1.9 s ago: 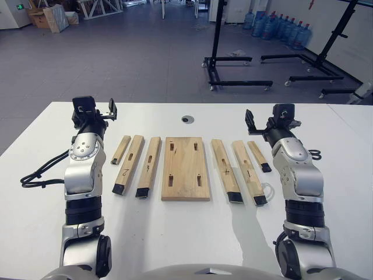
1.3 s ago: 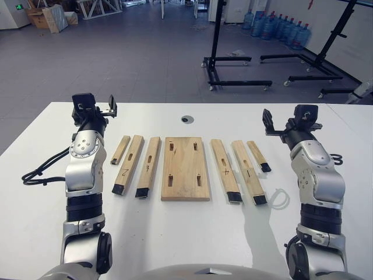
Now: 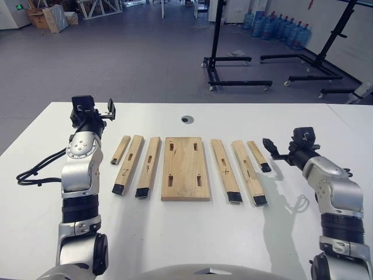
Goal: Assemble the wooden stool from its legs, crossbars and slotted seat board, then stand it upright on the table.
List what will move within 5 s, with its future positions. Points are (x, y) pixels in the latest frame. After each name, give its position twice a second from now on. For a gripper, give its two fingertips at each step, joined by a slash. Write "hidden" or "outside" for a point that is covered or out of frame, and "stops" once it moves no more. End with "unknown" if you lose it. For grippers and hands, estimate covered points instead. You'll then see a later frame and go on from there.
short wooden crossbar: (259, 156) (259, 156) (259, 156) (258, 156) (255, 96) (216, 106) (174, 121) (173, 123) (173, 124) (172, 128) (114, 114)
left gripper: (111, 99)/(76, 100) (115, 102)/(81, 103) (115, 103)/(82, 104) (115, 104)/(81, 106) (149, 93)/(136, 97) (163, 96)/(150, 102) (176, 100)/(160, 107) (174, 103)/(160, 109) (173, 107)/(164, 111) (172, 111)/(164, 114) (116, 97)/(107, 100)
right gripper: (263, 139)/(296, 138) (253, 153)/(281, 152) (253, 160)/(272, 157) (255, 160)/(265, 157) (252, 104)/(263, 99) (214, 114)/(224, 108) (174, 130)/(183, 123) (174, 132)/(182, 124) (174, 133)/(182, 125) (170, 145)/(184, 132) (224, 136)/(244, 127)

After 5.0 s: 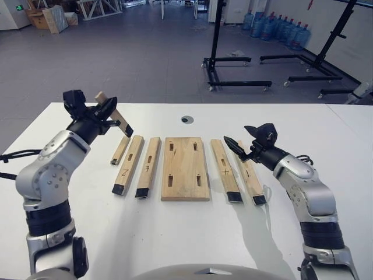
short wooden crossbar: (114, 114) (116, 128) (117, 142) (119, 143) (119, 143) (120, 144) (121, 145) (123, 145) stops
left gripper: (116, 97)/(107, 100) (116, 113)/(108, 115) (117, 128)/(110, 129) (120, 129)/(112, 132) (121, 129)/(114, 131) (123, 130)/(115, 132) (125, 132)/(116, 133) (129, 130)/(114, 130) (132, 110)/(113, 107) (136, 91)/(110, 88) (138, 95)/(110, 93)
right gripper: (224, 136)/(244, 127) (218, 136)/(238, 129) (212, 136)/(231, 131) (210, 136)/(230, 132) (208, 137)/(228, 132) (207, 137)/(227, 133) (205, 138)/(225, 133) stops

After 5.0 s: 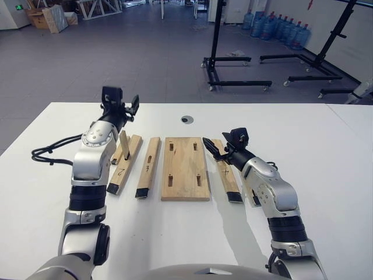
short wooden crossbar: (125, 145) (125, 145) (125, 145) (125, 145) (125, 145) (125, 145) (127, 144) (128, 142) (133, 99) (142, 42) (149, 54)
wooden leg marked 2: (125, 164) (125, 164) (125, 164) (125, 164) (125, 164) (125, 164) (128, 163) (131, 162) (151, 117) (183, 55) (190, 67)
left gripper: (138, 95)/(110, 93) (132, 37)/(96, 30) (89, 93)/(73, 88) (116, 165)/(104, 153) (122, 173)/(104, 163) (128, 180)/(105, 174) (130, 177)/(111, 173) (131, 175)/(118, 172) (147, 141)/(138, 140) (172, 97)/(164, 96) (178, 110)/(170, 107)
right gripper: (203, 138)/(223, 133) (203, 135)/(223, 130) (232, 137)/(255, 135) (249, 144)/(274, 145) (243, 143)/(268, 143) (238, 141)/(262, 141) (236, 140)/(259, 140) (233, 140)/(256, 139) (243, 110)/(261, 109) (252, 63)/(259, 65) (234, 56)/(234, 66)

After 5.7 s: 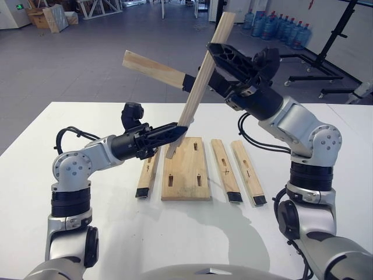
short wooden crossbar: (159, 71) (163, 75) (165, 78) (171, 88) (208, 81) (209, 88) (210, 95) (194, 106) (194, 111) (192, 102) (191, 93)
wooden leg marked 2: (201, 85) (206, 89) (207, 92) (212, 103) (245, 91) (245, 99) (245, 106) (227, 112) (223, 115) (224, 107) (226, 99)
left gripper: (188, 128)/(178, 124) (190, 134)/(181, 128) (191, 136)/(182, 129) (194, 141)/(190, 134) (186, 148)/(175, 140) (174, 161)/(156, 153) (161, 174)/(136, 166) (171, 179)/(145, 170) (174, 175)/(148, 165) (178, 180)/(162, 161) (183, 184)/(175, 157)
right gripper: (207, 45)/(199, 66) (201, 43)/(192, 66) (198, 54)/(194, 65) (201, 68)/(199, 75) (233, 66)/(234, 76) (230, 84)/(235, 82) (226, 103)/(235, 89) (209, 113)/(214, 97) (207, 115)/(211, 101) (209, 107)/(212, 93) (210, 99)/(214, 84)

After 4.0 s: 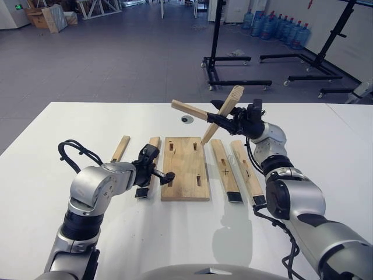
short wooden crossbar: (194, 111) (192, 102) (191, 93) (190, 87) (190, 88) (198, 95) (207, 109) (199, 117) (195, 122) (196, 122) (192, 125)
wooden leg marked 2: (223, 115) (224, 107) (226, 99) (227, 95) (226, 95) (232, 103) (236, 117) (227, 124) (224, 128) (224, 128) (221, 129)
slotted wooden seat board: (185, 168) (186, 167) (186, 167) (186, 168) (186, 173) (185, 176) stops
left gripper: (174, 175)/(148, 165) (178, 180)/(162, 161) (183, 184)/(175, 157) (185, 185)/(181, 151) (185, 178)/(173, 145) (180, 159)/(163, 133) (172, 140)/(154, 126) (170, 145)/(153, 131) (171, 148)/(154, 134) (172, 149)/(155, 135) (173, 153)/(156, 138)
right gripper: (207, 115)/(211, 101) (209, 107)/(212, 93) (210, 99)/(214, 84) (211, 94)/(214, 78) (211, 93)/(214, 79) (220, 97)/(222, 86) (228, 108)/(228, 100) (216, 117)/(218, 108) (211, 123)/(214, 113) (211, 123)/(214, 112) (206, 126)/(209, 115)

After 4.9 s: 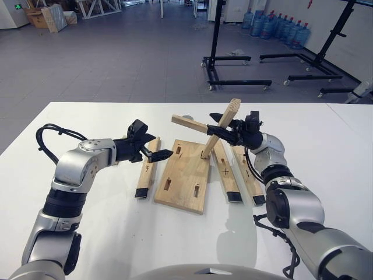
wooden leg marked 2: (221, 129) (218, 130) (215, 132) (213, 133) (215, 133) stops
slotted wooden seat board: (185, 176) (182, 176) (179, 177) stops
wooden leg marked 1: (249, 172) (248, 172) (247, 173) (245, 173) (243, 173) (242, 173) (242, 173) (242, 173) (242, 174) (230, 145) (209, 96)
left gripper: (173, 152)/(156, 138) (174, 154)/(157, 139) (175, 156)/(158, 140) (173, 152)/(155, 138) (164, 141)/(145, 130) (150, 129)/(130, 123) (115, 115)/(93, 121) (105, 112)/(83, 121) (109, 112)/(87, 121) (123, 99)/(103, 107) (144, 78)/(127, 84)
right gripper: (207, 125)/(209, 114) (204, 127)/(207, 117) (201, 128)/(204, 119) (208, 134)/(212, 124) (229, 147)/(236, 135) (245, 160)/(255, 147) (239, 173)/(259, 166) (238, 178)/(261, 174) (237, 180)/(255, 175) (229, 158)/(243, 152) (216, 120)/(227, 113)

